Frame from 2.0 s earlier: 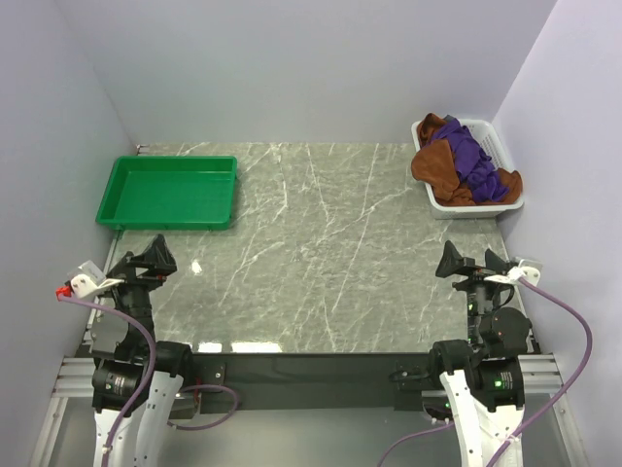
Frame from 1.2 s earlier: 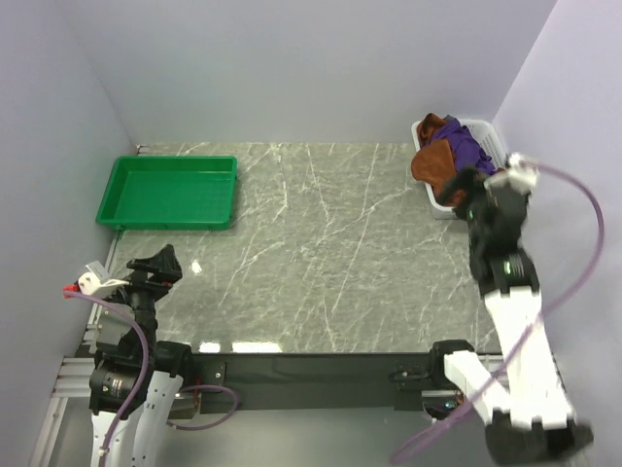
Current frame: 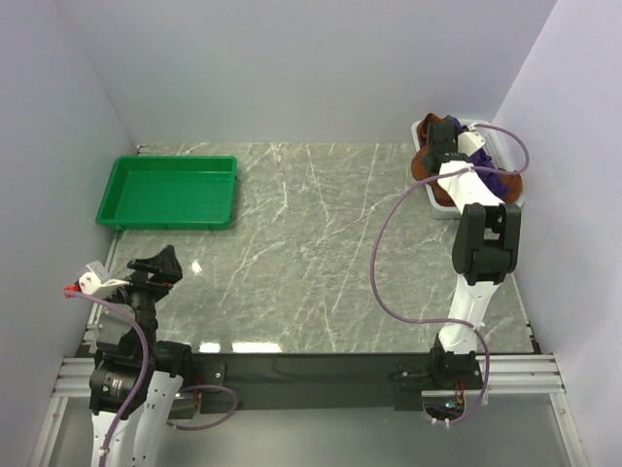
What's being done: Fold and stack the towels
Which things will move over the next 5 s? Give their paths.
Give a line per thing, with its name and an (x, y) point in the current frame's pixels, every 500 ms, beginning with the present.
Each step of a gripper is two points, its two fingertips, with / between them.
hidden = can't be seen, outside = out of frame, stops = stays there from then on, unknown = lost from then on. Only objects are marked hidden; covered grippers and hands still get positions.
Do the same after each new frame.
brown towel: (451, 176) (453, 176) (455, 175) (416, 151) (362, 191) (328, 260) (319, 283) (320, 281) (321, 279) (322, 244) (323, 238)
robot's left gripper: (145, 264)/(169, 245) (146, 264)/(170, 245) (145, 264)/(169, 245) (145, 264)/(169, 245) (147, 264)/(171, 245) (164, 253)/(189, 239) (235, 268)/(261, 258) (253, 290)/(275, 286) (260, 293)/(272, 292) (261, 291)/(274, 288) (254, 280)/(271, 275)
robot's right gripper: (432, 164)/(441, 174) (439, 168)/(439, 168) (446, 150)/(446, 150) (467, 32)/(467, 32) (317, 151)/(317, 151) (302, 326)/(317, 312) (344, 261)/(362, 262) (347, 261)/(362, 266) (351, 257)/(359, 261) (335, 206)/(343, 209) (335, 248)/(354, 251)

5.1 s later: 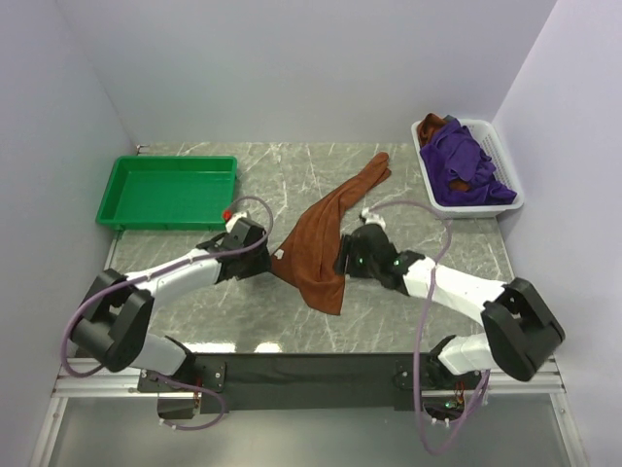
brown towel: (323, 238) (323, 238) (323, 238) (322, 239) (326, 228) (335, 173) (332, 184) (329, 198) (325, 215) (324, 218) (325, 223)
robot's left gripper: (254, 272)/(271, 266) (261, 264)/(274, 261) (271, 262)/(271, 262) (269, 266)/(269, 266) (256, 259)/(256, 259) (251, 129)/(251, 129) (227, 77)/(227, 77) (207, 110)/(207, 110) (249, 110)/(249, 110) (254, 130)/(254, 130) (263, 158)/(263, 158)
robot's right gripper: (335, 265)/(353, 267) (335, 290)/(353, 291) (329, 297)/(348, 297) (327, 302)/(343, 302) (355, 287)/(355, 287) (399, 154)/(399, 154) (428, 117)/(428, 117) (434, 143)/(434, 143) (378, 116)/(378, 116) (362, 143)/(362, 143) (365, 156)/(368, 157)

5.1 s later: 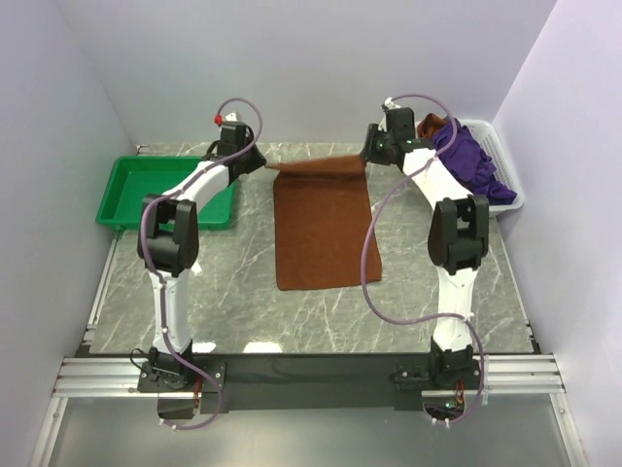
robot's left gripper: (263, 163)/(266, 161) (273, 187)/(297, 178) (288, 266)/(304, 265) (287, 271)/(296, 270) (287, 271)/(291, 271) (287, 271)/(290, 271) stops
robot's right gripper: (360, 157)/(371, 159) (379, 198)/(389, 202) (383, 268)/(390, 271) (375, 273)/(378, 274) (354, 269)/(368, 268) (382, 267)/(384, 268) (378, 272)/(378, 272) (376, 268)/(376, 268) (369, 262)/(369, 262) (376, 270)/(376, 270) (386, 276)/(386, 276)

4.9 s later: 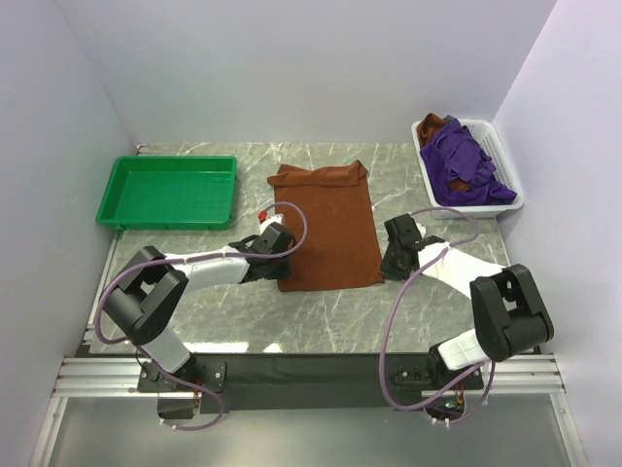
brown towel: (325, 228) (324, 231) (319, 236) (320, 239) (320, 241) (320, 246) (319, 252) stops
robot's left gripper: (287, 273)/(287, 273) (282, 280)/(282, 280) (267, 290)/(281, 289) (275, 301)/(280, 301) (275, 305)/(276, 305) (272, 311)/(272, 311) (265, 303)/(284, 302) (257, 213)/(280, 205) (253, 196)/(271, 188) (266, 196)/(277, 191) (275, 194)/(275, 194)
robot's right gripper: (385, 276)/(385, 276) (388, 279)/(388, 279) (384, 287)/(384, 287) (383, 291)/(383, 291) (383, 291)/(383, 291) (381, 300)/(381, 300) (379, 290)/(380, 290) (367, 215)/(378, 219) (353, 200)/(362, 203) stops

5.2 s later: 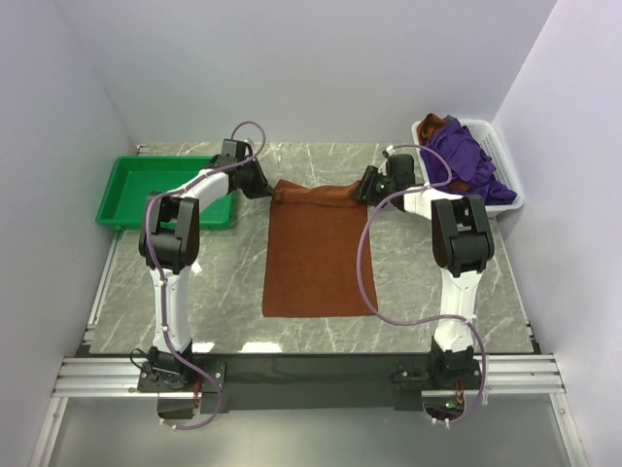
brown towel: (319, 252) (319, 252) (319, 252) (319, 252) (319, 252) (319, 255) (319, 267) (319, 269) (319, 258) (320, 246) (320, 241)
robot's left gripper: (275, 194)/(275, 194) (276, 194)/(276, 194) (276, 194)/(276, 194) (276, 195)/(276, 195) (273, 182)/(273, 182) (264, 204)/(264, 204) (260, 262)/(260, 262) (262, 284)/(262, 284) (269, 212)/(269, 212) (271, 177)/(271, 177) (272, 164)/(272, 164)
robot's right gripper: (350, 196)/(361, 200) (346, 194)/(356, 198) (344, 194)/(350, 197) (349, 198)/(349, 198) (361, 186)/(361, 186) (372, 209)/(372, 209) (369, 265)/(369, 265) (373, 270)/(373, 270) (372, 214)/(372, 214) (363, 170)/(363, 170) (358, 168)/(358, 168)

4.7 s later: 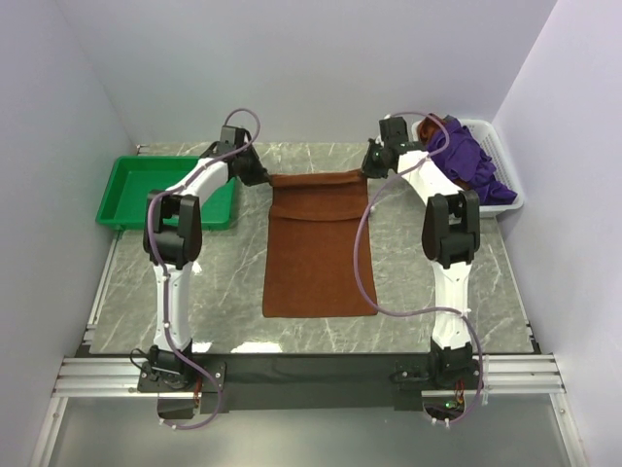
robot's left gripper: (271, 179)/(271, 179) (273, 160)/(273, 160) (276, 188)/(276, 188) (278, 213)/(278, 213) stops
robot's right gripper: (360, 175)/(360, 175) (357, 160)/(357, 160) (362, 183)/(362, 183) (345, 201)/(358, 205) (365, 210)/(370, 215) (358, 203)/(364, 214) (358, 203)/(363, 214) (361, 197)/(365, 207) (363, 194)/(365, 200) (362, 201)/(364, 205) (367, 201)/(367, 201)

